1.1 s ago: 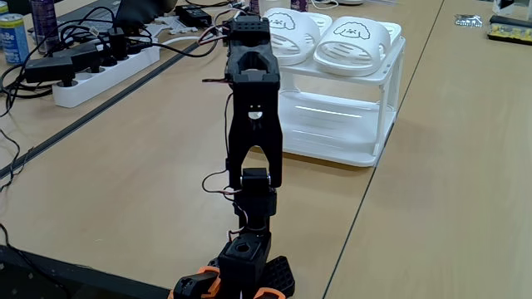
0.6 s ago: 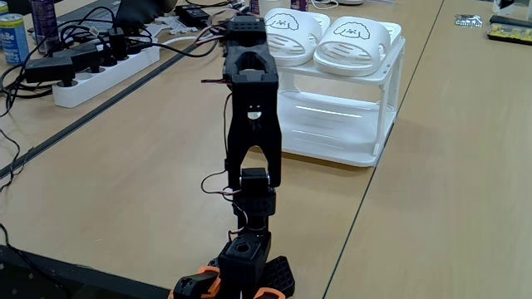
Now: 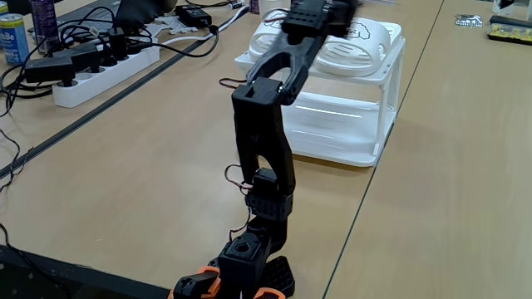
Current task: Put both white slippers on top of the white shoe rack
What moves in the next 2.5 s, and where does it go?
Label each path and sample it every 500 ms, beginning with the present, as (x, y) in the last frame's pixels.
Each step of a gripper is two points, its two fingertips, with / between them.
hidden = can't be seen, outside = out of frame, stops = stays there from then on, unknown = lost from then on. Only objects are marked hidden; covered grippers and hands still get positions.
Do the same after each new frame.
gripper: (360, 9)/(360, 10) (340, 33)/(340, 34) (320, 43)/(320, 44) (275, 8)/(275, 8) (240, 52)/(240, 51) (240, 52)/(240, 51)

